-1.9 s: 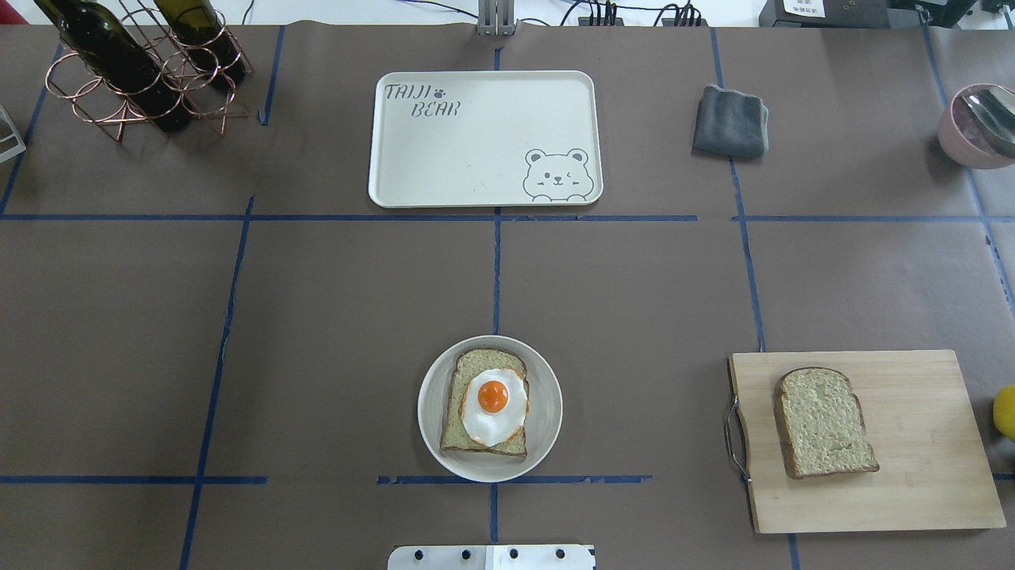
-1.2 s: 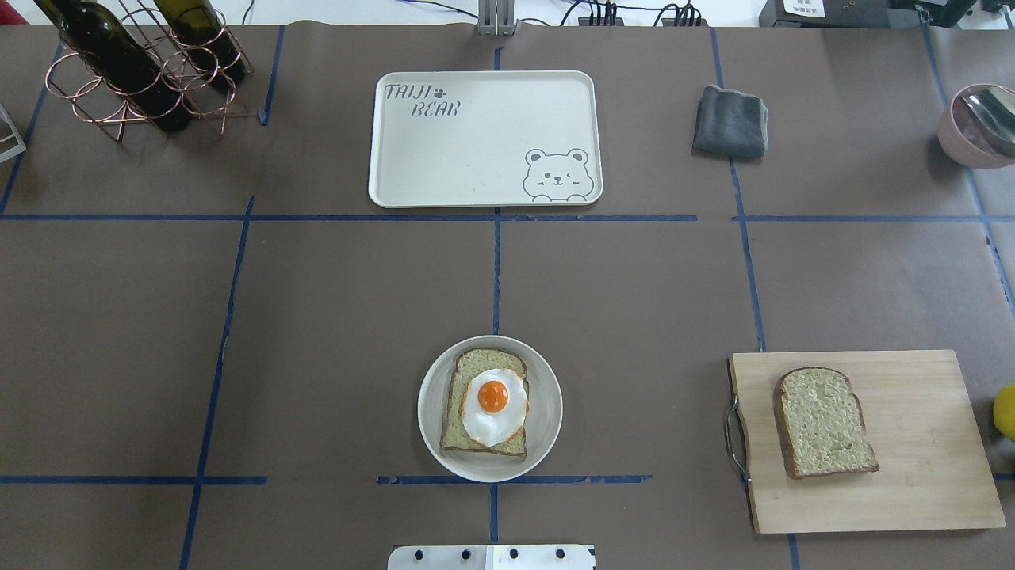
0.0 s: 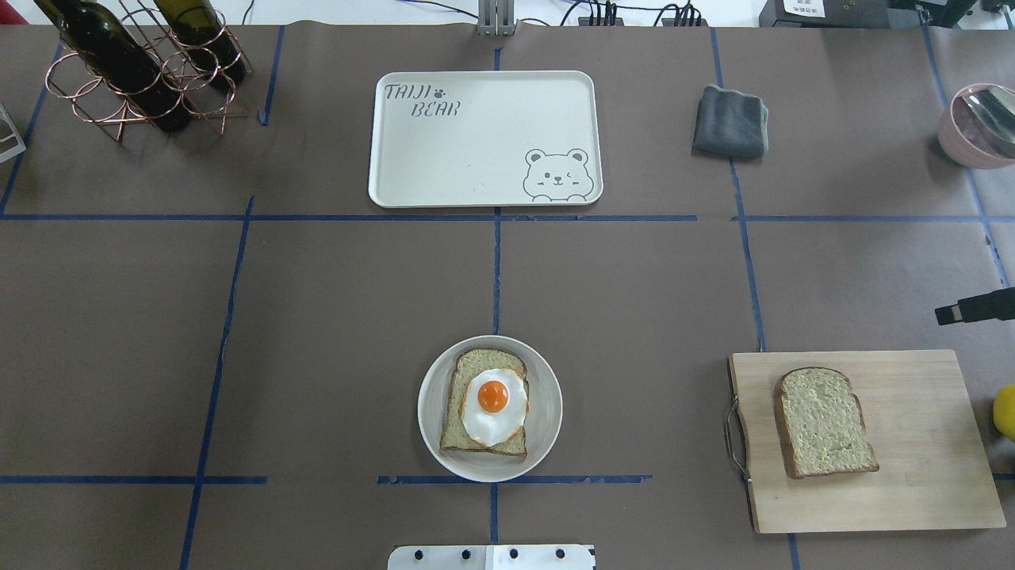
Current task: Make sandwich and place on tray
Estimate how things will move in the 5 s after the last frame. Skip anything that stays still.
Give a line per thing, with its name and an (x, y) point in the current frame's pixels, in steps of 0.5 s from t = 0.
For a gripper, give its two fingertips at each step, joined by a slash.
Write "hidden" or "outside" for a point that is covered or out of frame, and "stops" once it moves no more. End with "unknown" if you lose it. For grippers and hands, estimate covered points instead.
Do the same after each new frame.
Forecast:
bread slice: (823, 423) (823, 423) (823, 423) (823, 423) (822, 423) (819, 424) (806, 420) (742, 390) (637, 360) (542, 356) (492, 400)
robot's right gripper: (939, 317)/(985, 311) (880, 374)/(926, 372) (850, 399)/(883, 398) (841, 409)/(869, 407) (839, 416)/(861, 414) (848, 415)/(850, 415) (841, 410)/(844, 409) (773, 375)/(775, 375) (664, 328)/(666, 329) (571, 351)/(574, 352) (526, 394)/(528, 394)

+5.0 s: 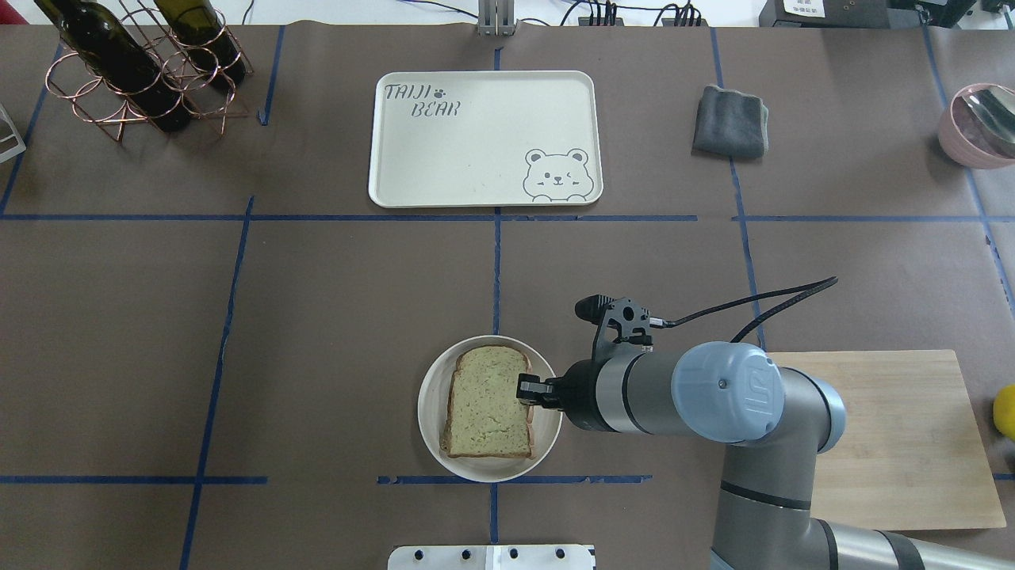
robot's left gripper: outside outside outside outside outside outside (24, 189)/(61, 214) (196, 288)/(241, 296) (332, 365)/(377, 363) (399, 398)/(427, 395) (416, 403)/(438, 400)
robot's right gripper: (524, 395)/(526, 395) (513, 395)/(515, 396) (519, 370)/(549, 376) (578, 304)/(636, 311) (755, 237)/(810, 228) (988, 236)/outside outside outside stops

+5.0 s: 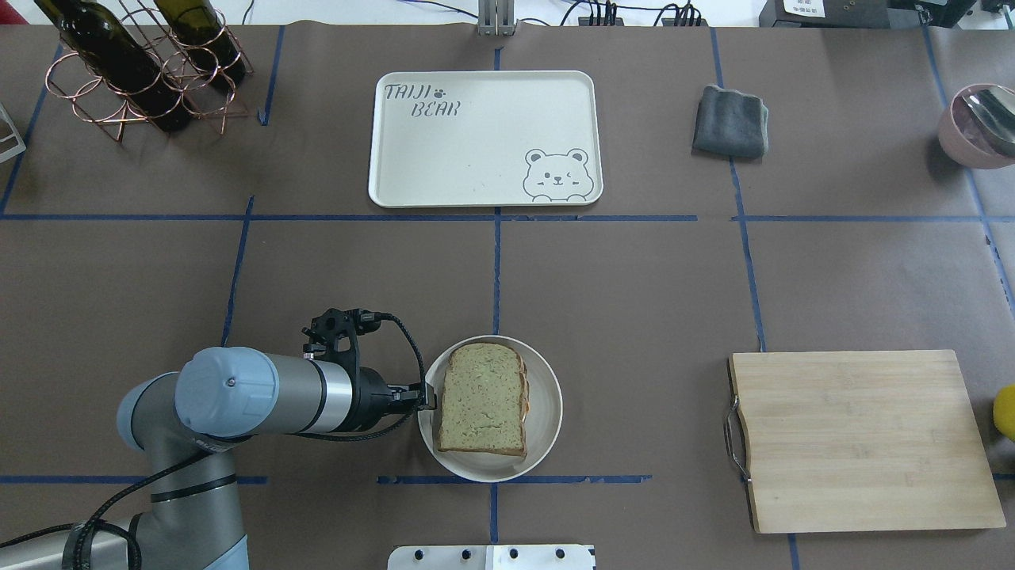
bread slice: (482, 401) (482, 400) (483, 394) (483, 378) (474, 282) (505, 175) (501, 123) (478, 122) stops
round white plate: (490, 409) (490, 408) (492, 403) (492, 387) (484, 291) (514, 184) (507, 132) (483, 128) stops
bread slice: (484, 404) (484, 403) (486, 398) (486, 383) (478, 288) (506, 183) (503, 131) (479, 128) stops
fried egg: (495, 405) (495, 405) (497, 399) (497, 383) (489, 288) (517, 181) (512, 129) (487, 126) stops
robot's left gripper: (416, 403)/(438, 400) (422, 410)/(435, 409) (429, 411)/(431, 411) (426, 394)/(429, 393) (416, 298)/(418, 297) (449, 179)/(452, 178) (447, 130)/(449, 129) (427, 131)/(429, 131) (423, 125)/(439, 122) (394, 90)/(443, 86) (293, 87)/(349, 91)

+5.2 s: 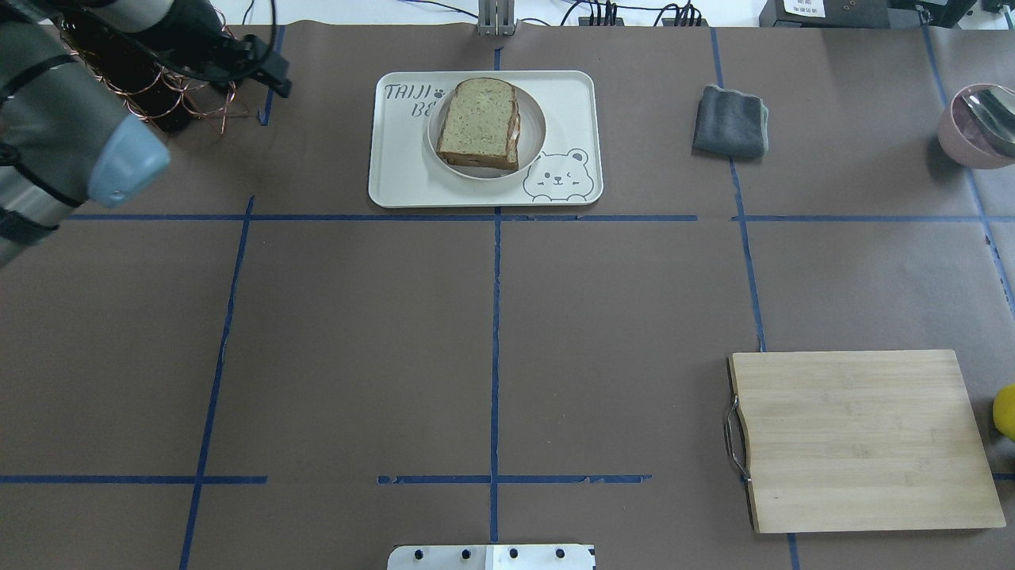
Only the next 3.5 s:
robot's left gripper: (225, 83)/(281, 93) outside/(30, 116) outside outside outside outside stops

